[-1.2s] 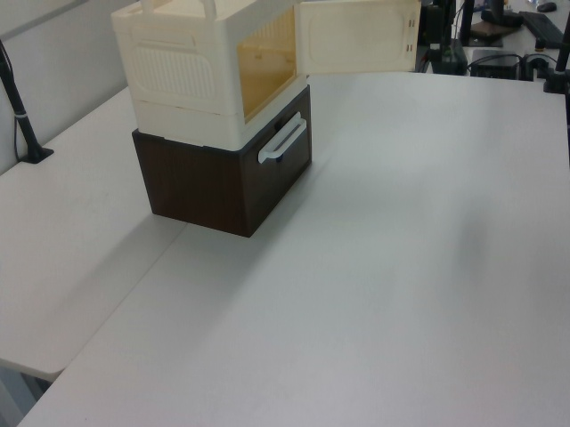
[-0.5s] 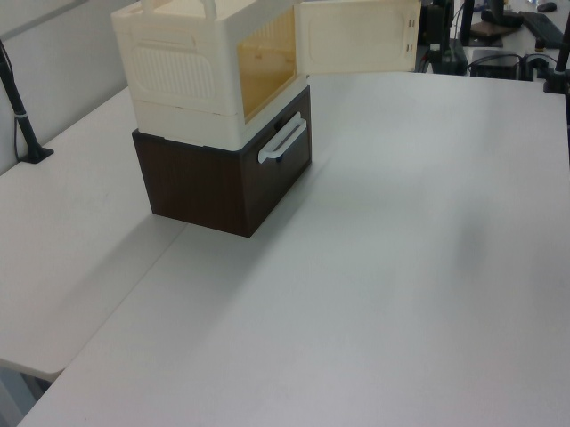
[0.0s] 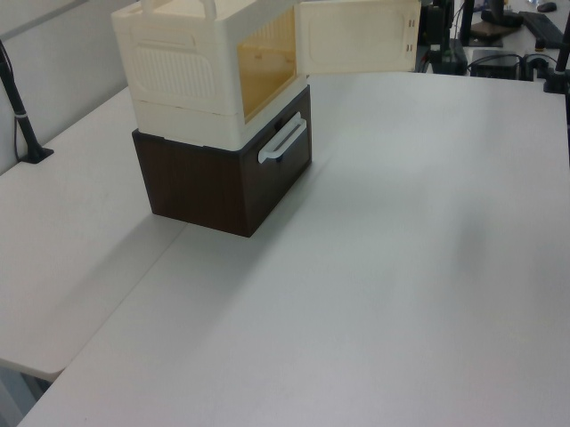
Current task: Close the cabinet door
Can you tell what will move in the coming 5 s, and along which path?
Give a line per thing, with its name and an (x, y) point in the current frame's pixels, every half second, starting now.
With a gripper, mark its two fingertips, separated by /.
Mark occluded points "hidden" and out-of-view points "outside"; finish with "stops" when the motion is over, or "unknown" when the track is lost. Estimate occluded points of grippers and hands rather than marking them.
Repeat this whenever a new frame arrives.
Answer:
cream cabinet door with orange handle: (358, 36) (358, 36) (358, 36) (358, 36) (358, 36) (358, 37) (357, 41) (350, 49) (334, 57) (308, 62) (282, 63)
gripper: (445, 48)/(438, 61) (442, 58)/(441, 62) (448, 31)/(449, 34) (449, 7)/(449, 7) outside (405, 7)/(405, 7) (388, 18)/(388, 18) (368, 33)/(368, 33) (353, 53)/(353, 53) (320, 65)/(320, 65) (292, 81)/(291, 81)

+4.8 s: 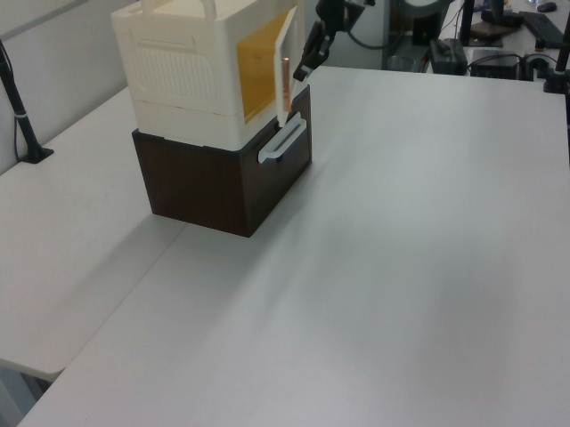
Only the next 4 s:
cream cabinet door with orange handle: (287, 64) (275, 62) (269, 60) stops
gripper: (300, 76)/(300, 77) (281, 74)/(280, 75) (264, 73)/(263, 74) (259, 73)/(259, 73) (278, 84)/(277, 84) (359, 100)/(358, 101) (442, 70)/(436, 81) (460, 59)/(453, 74) (436, 59)/(427, 73)

